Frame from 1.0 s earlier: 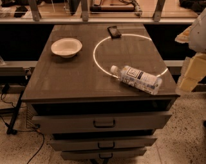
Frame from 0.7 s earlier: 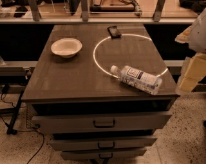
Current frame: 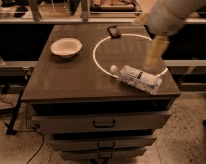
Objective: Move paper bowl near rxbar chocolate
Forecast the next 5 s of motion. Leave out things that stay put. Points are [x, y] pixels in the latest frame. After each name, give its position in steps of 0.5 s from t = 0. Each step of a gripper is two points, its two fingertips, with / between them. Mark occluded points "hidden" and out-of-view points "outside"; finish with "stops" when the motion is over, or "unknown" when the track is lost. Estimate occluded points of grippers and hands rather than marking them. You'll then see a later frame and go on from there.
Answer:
white paper bowl: [66, 48] [66, 48] [66, 48] [66, 48] [66, 48] [66, 48] [66, 47] [67, 46] [69, 45] [77, 36] [85, 23]
robot gripper with yellow fingers: [133, 22]/[147, 68] [117, 19]/[133, 65] [97, 20]/[112, 63] [75, 23]/[87, 63] [59, 24]/[70, 62] [61, 31]/[70, 67] [65, 37]/[69, 63] [68, 42]/[69, 54] [71, 43]/[71, 49] [79, 35]/[79, 41] [88, 24]/[87, 30]

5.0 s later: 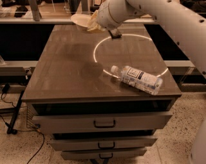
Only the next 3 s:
white paper bowl: [85, 23] [107, 18] [130, 17] [133, 23] [133, 29] [132, 33] [132, 34]
robot gripper with yellow fingers: [88, 24]/[87, 30] [110, 19]/[109, 25] [132, 19]/[132, 24] [136, 24]/[135, 29] [136, 29]/[135, 34] [134, 29]/[134, 40] [134, 21]/[135, 50]

